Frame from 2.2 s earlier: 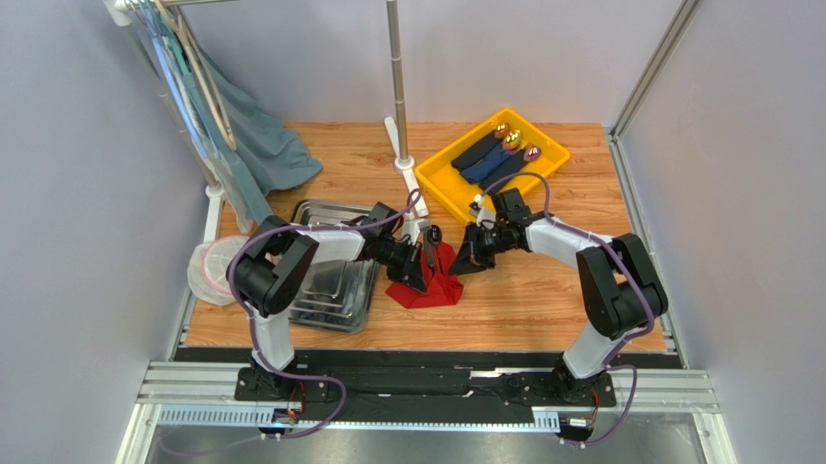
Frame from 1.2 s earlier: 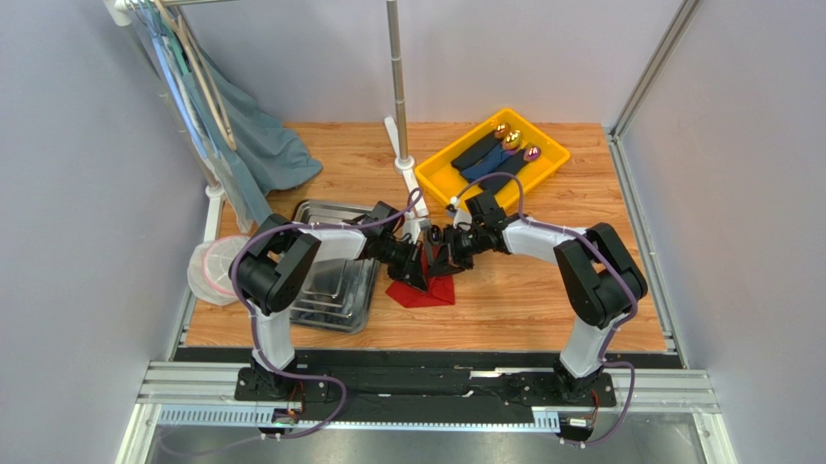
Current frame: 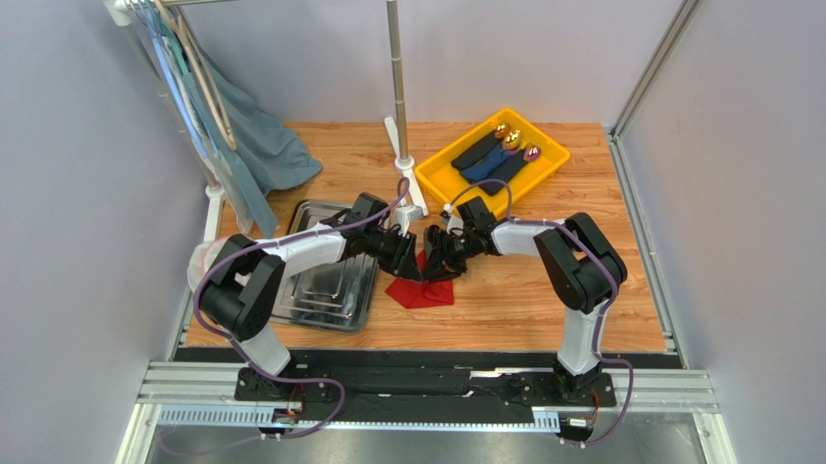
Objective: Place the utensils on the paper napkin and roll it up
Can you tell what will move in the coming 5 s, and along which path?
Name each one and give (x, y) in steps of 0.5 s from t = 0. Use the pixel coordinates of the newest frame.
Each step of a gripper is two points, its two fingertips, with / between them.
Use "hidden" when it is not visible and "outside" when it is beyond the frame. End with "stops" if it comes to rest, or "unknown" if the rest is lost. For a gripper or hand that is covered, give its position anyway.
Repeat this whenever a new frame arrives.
robot's left gripper: (418, 277)/(422, 280) (428, 286)/(429, 291) (435, 286)/(435, 286) (431, 290)/(431, 290) (426, 295)/(426, 295) (427, 298)/(427, 298) (424, 275)/(425, 276) (412, 277)/(418, 280) (416, 282)/(416, 282) (412, 282)/(412, 282) (406, 277)/(411, 278)
robot's right gripper: (421, 278)/(426, 280) (415, 274)/(426, 279) (414, 274)/(426, 280) (416, 274)/(426, 278) (425, 261)/(429, 263) (434, 268)/(435, 268) (436, 280)/(436, 280) (435, 279)/(435, 279) (434, 278)/(435, 279) (428, 277)/(429, 277) (425, 278)/(426, 278)

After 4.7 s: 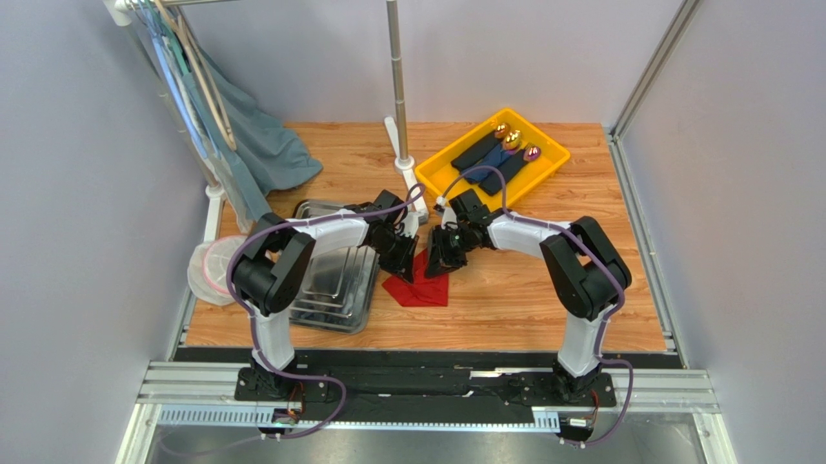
robot's left gripper: (412, 282)/(412, 282) (404, 266)/(410, 268) (428, 279)/(428, 279) stops
robot's right gripper: (426, 275)/(427, 275) (425, 278)/(425, 278) (425, 278)/(425, 278) (425, 277)/(426, 277) (427, 257)/(428, 257) (428, 268)/(428, 268) (426, 272)/(427, 272) (425, 270)/(426, 270) (422, 244)/(440, 245) (430, 259)/(430, 259) (425, 271)/(425, 271)

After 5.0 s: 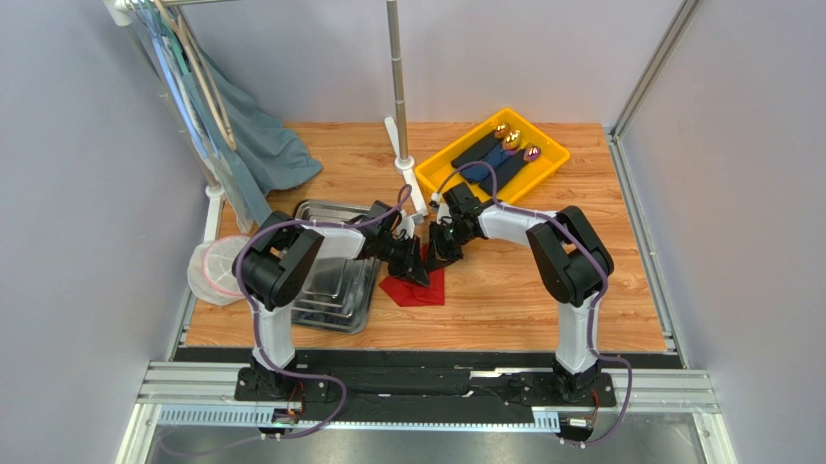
robot's left gripper: (428, 284)/(429, 284) (398, 267)/(414, 268) (389, 271)/(407, 273) (388, 266)/(406, 272) (388, 260)/(405, 267) (396, 265)/(408, 270) (404, 273)/(416, 275) (389, 281)/(404, 280) (390, 282)/(404, 280) (398, 280)/(402, 279) (412, 276)/(412, 276)

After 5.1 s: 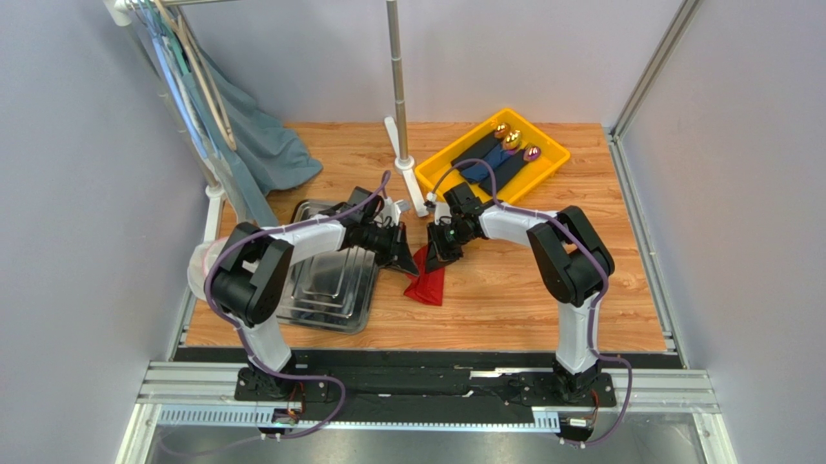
robot's left gripper: (419, 274)/(419, 274) (431, 284)/(431, 284) (420, 281)/(420, 281) (420, 281)/(420, 281) (420, 281)/(420, 281) (420, 278)/(420, 278) (435, 280)/(435, 280) (440, 289)/(440, 289) stops
robot's right gripper: (426, 271)/(426, 271) (426, 271)/(426, 271) (432, 263)/(433, 263) (441, 251)/(441, 251) (439, 263)/(439, 263) (438, 263)/(438, 263) (437, 263)/(437, 263) (437, 263)/(437, 263) (443, 262)/(443, 262) (449, 251)/(449, 251) (447, 255)/(447, 255)

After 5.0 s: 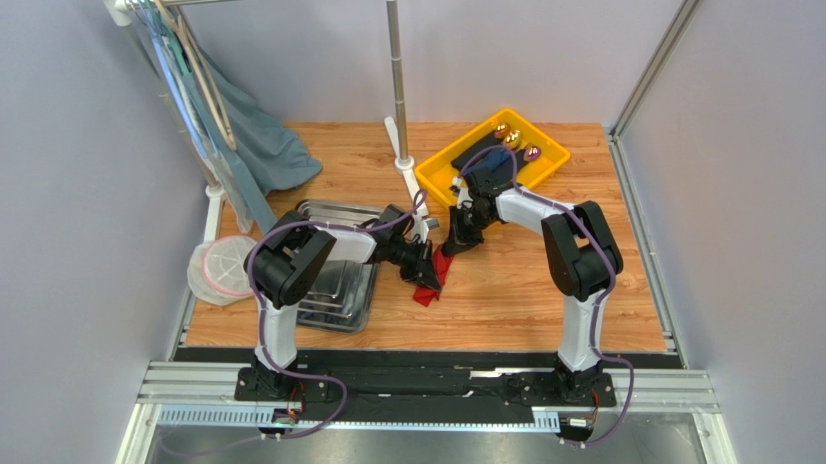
robot's left gripper: (441, 290)/(441, 290) (443, 294)/(443, 294) (446, 299)/(446, 299) (443, 296)/(446, 297) (442, 295)/(450, 297) (439, 293)/(449, 296) (436, 285)/(442, 288) (426, 295)/(426, 295) stops
robot's right gripper: (446, 254)/(446, 254) (444, 254)/(444, 254) (443, 256)/(443, 256) (447, 256)/(447, 256) (444, 263)/(444, 263) (443, 271)/(443, 271) (443, 275)/(443, 275) (443, 275)/(443, 275) (443, 272)/(443, 272) (435, 277)/(435, 277) (438, 288)/(438, 288)

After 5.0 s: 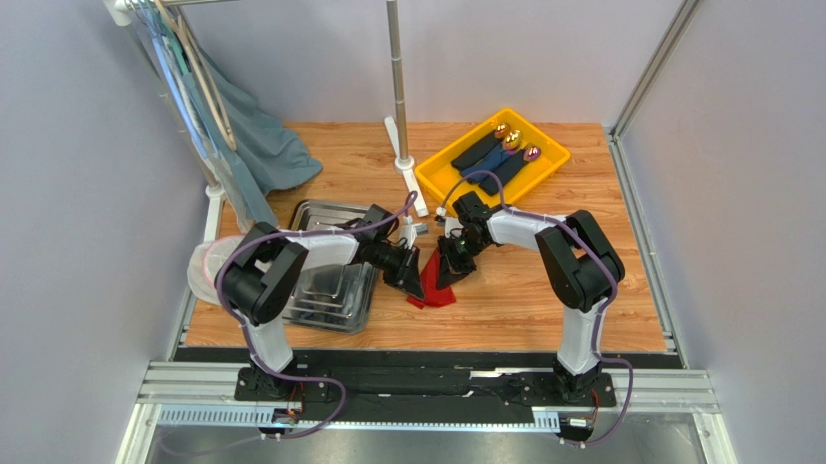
red paper napkin: (434, 281) (433, 281) (432, 284) (432, 284) (432, 284) (432, 284) (432, 284) (432, 283) (431, 280) (430, 274) (430, 243)
black spoon: hidden hidden (426, 266) (426, 266) (426, 266) (426, 266) (426, 266) (426, 265) (427, 259) (426, 251) (422, 216)
robot's left gripper: (423, 297)/(424, 297) (425, 292)/(425, 292) (426, 300)/(426, 300) (427, 300)/(427, 300) (428, 300)/(428, 300) (428, 300)/(428, 300) (428, 300)/(428, 300) (428, 300)/(428, 300) (422, 284)/(426, 285) (390, 247)/(406, 254) (365, 207)/(389, 219)
robot's right gripper: (438, 288)/(438, 288) (438, 287)/(438, 287) (436, 286)/(436, 286) (436, 284)/(436, 284) (434, 253)/(446, 256) (427, 264)/(440, 265) (423, 266)/(434, 268) (423, 270)/(423, 270) (427, 265)/(427, 265) (429, 256)/(429, 256) (422, 226)/(422, 226)

